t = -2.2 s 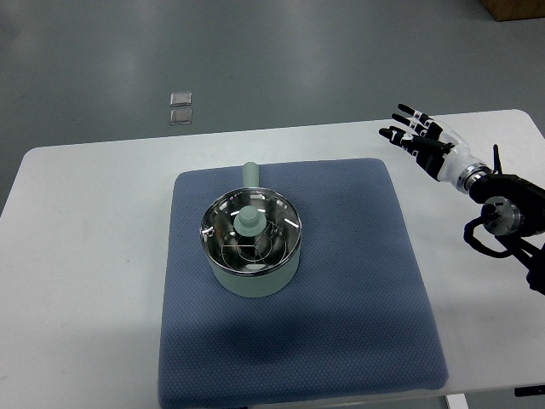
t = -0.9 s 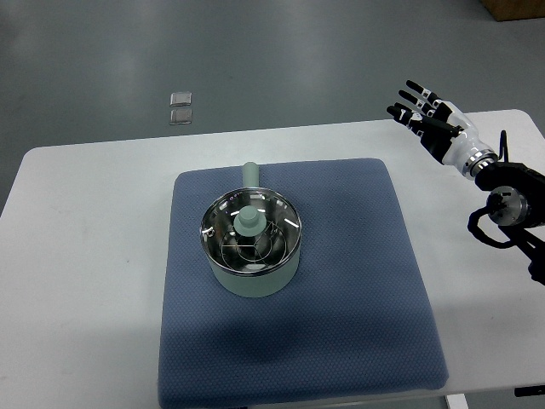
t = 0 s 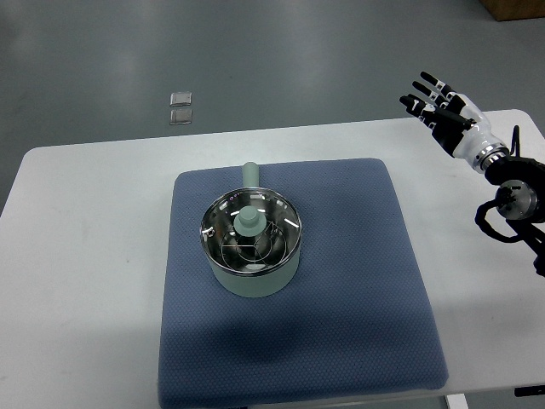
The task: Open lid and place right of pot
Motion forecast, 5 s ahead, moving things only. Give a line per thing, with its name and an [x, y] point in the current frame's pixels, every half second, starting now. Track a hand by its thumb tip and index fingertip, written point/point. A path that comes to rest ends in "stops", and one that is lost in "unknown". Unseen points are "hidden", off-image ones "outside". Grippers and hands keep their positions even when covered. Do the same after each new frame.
white and black robot hand: [402, 100]/[422, 74] [391, 56]/[404, 3] [314, 133]/[278, 69] [277, 203]/[210, 154] [273, 218]/[201, 186] [275, 218]/[204, 194] [274, 219]/[209, 203] [257, 219]/[220, 214] [256, 223]/[221, 218] [261, 222]/[228, 218] [263, 222]/[232, 218]

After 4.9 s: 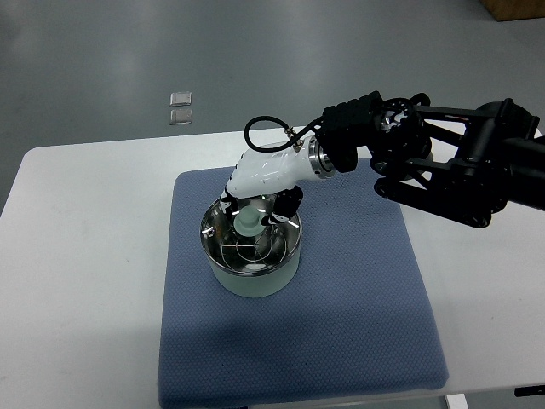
glass lid with green knob: [250, 229] [251, 229] [253, 228] [255, 228] [255, 232] [255, 234] [272, 209] [302, 171] [353, 177] [365, 211] [367, 219]
white and black robot hand: [263, 222]/[231, 218] [264, 221]/[236, 218] [265, 219]/[239, 217] [266, 218]/[241, 217] [266, 221]/[241, 222] [264, 223]/[240, 224] [282, 198]/[258, 197] [314, 161]/[290, 157] [364, 170]/[343, 163] [376, 205]/[357, 198] [388, 222]/[345, 195]

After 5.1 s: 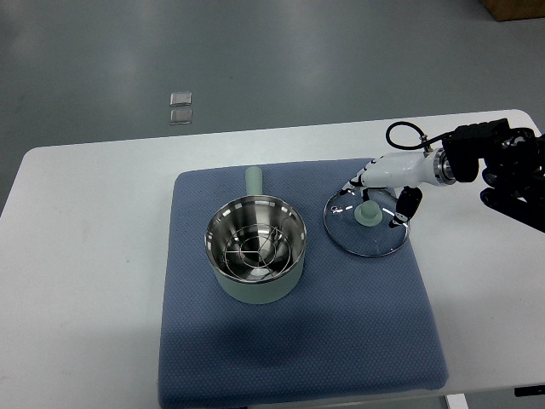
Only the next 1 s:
white and black robot hand: [391, 225]/[341, 193] [385, 164]/[366, 126] [380, 104]/[390, 60]

